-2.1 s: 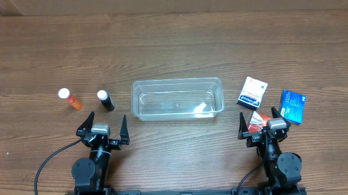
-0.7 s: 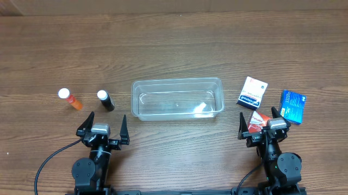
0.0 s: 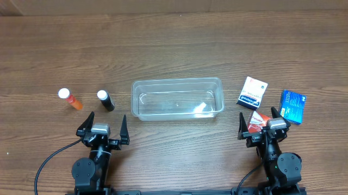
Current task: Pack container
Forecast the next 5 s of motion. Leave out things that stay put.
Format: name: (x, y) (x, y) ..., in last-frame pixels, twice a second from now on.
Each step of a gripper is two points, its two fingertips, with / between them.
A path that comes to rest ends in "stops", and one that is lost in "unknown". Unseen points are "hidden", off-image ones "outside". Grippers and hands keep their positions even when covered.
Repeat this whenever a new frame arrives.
dark bottle with white cap: (105, 101) (105, 101) (105, 101) (105, 101) (105, 101) (105, 101) (106, 101) (111, 100) (128, 89) (136, 89) (138, 91)
robot's left gripper: (94, 113)/(124, 116) (95, 114)/(124, 116) (88, 110)/(119, 112) (91, 111)/(121, 107) (82, 88)/(114, 83) (90, 97)/(116, 88) (101, 98)/(110, 94) (102, 95)/(109, 92) (125, 84)/(132, 83) (132, 86)/(139, 85) (136, 85)/(142, 85)
robot's right gripper: (240, 116)/(270, 110) (240, 115)/(269, 110) (244, 103)/(275, 98) (238, 86)/(268, 82) (249, 93)/(279, 93) stops

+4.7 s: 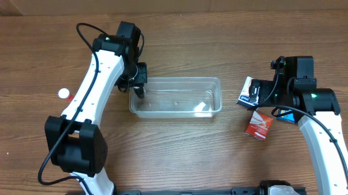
orange tube with white cap: (70, 99) (70, 99) (70, 99) (70, 99) (77, 98) (95, 95) (113, 93) (126, 93) (132, 98) (136, 101) (137, 101)
robot's left gripper: (134, 85)/(141, 85) (135, 88)/(144, 87) (129, 87)/(144, 86) (47, 89)/(71, 75) (59, 104)/(78, 92) (69, 99)/(72, 97) (99, 85)/(103, 84) (124, 97)/(129, 96) (130, 98)/(134, 97) (128, 101)/(141, 99) (123, 76)/(140, 75)
robot's right gripper: (250, 93)/(279, 95) (250, 93)/(279, 95) (250, 93)/(279, 95) (250, 93)/(279, 94) (250, 93)/(278, 94) (250, 93)/(278, 94) (250, 93)/(278, 94) (249, 93)/(278, 94) (249, 93)/(278, 94) (249, 93)/(278, 94) (253, 86)/(282, 89)

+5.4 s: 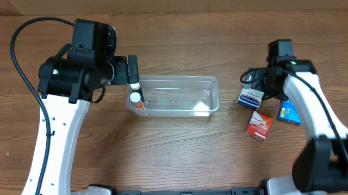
white and navy plaster box: (252, 93) (252, 93) (253, 93) (251, 91) (235, 80) (203, 92) (202, 95) (198, 96) stops
robot's right gripper: (247, 88)/(273, 95) (244, 90)/(269, 97) (241, 93)/(265, 100) (244, 93)/(263, 98) (218, 83)/(239, 81) (193, 99)/(212, 94) (190, 96)/(209, 92) (187, 98)/(213, 92) (272, 54)/(304, 64) (298, 89)/(325, 101) (283, 101)/(307, 112)

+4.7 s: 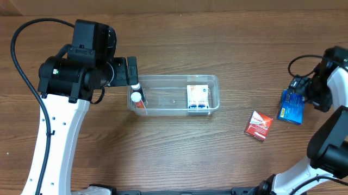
blue box: (292, 107) (292, 107) (292, 107) (278, 86) (216, 80) (177, 90) (176, 94) (174, 99) stops
robot's left gripper: (101, 74)/(135, 71) (101, 74)/(134, 71) (101, 74)/(134, 71) (80, 79)/(113, 71) (53, 89)/(84, 74) stops
robot's right gripper: (289, 96)/(314, 107) (282, 101)/(306, 112) (280, 106)/(300, 115) (276, 86)/(296, 92) (198, 86)/(218, 83) (168, 93)/(187, 91) (165, 98)/(189, 97) (187, 81)/(216, 81) (265, 92)/(294, 106) (248, 117)/(273, 129) (246, 123)/(268, 134)

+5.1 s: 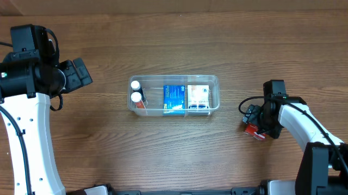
red Panadol box: (258, 126) (259, 101) (225, 73) (204, 91) stops
robot's left gripper: (54, 91)/(85, 76) (54, 91)/(85, 76) (55, 91)/(86, 76) (55, 90)/(86, 75) (64, 83)/(96, 72) (76, 68)/(108, 63) (71, 82)/(106, 77) (66, 128)/(104, 125) (69, 132)/(105, 129) stops
robot's right gripper: (247, 124)/(266, 132) (253, 107)/(269, 114) (210, 77)/(228, 76) (196, 94)/(213, 92) (197, 80)/(224, 78) (231, 56)/(259, 58) (251, 60)/(283, 67) (271, 110)/(303, 120) (269, 115)/(301, 125) (270, 118)/(301, 128) (260, 122)/(292, 122)

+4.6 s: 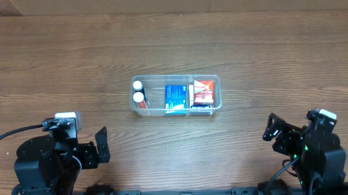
robot's left gripper: (68, 132)/(105, 129) (68, 132)/(105, 129) (68, 132)/(105, 129) (68, 132)/(105, 129) (68, 132)/(105, 129) (68, 132)/(105, 129) (68, 132)/(105, 129) (68, 132)/(105, 129) (72, 138)/(107, 134) (81, 115)/(111, 112) (85, 116)/(114, 114)
robot's right gripper: (270, 119)/(302, 128) (256, 121)/(289, 119) (244, 111)/(276, 105) (241, 115)/(271, 108) (243, 114)/(273, 108) stops

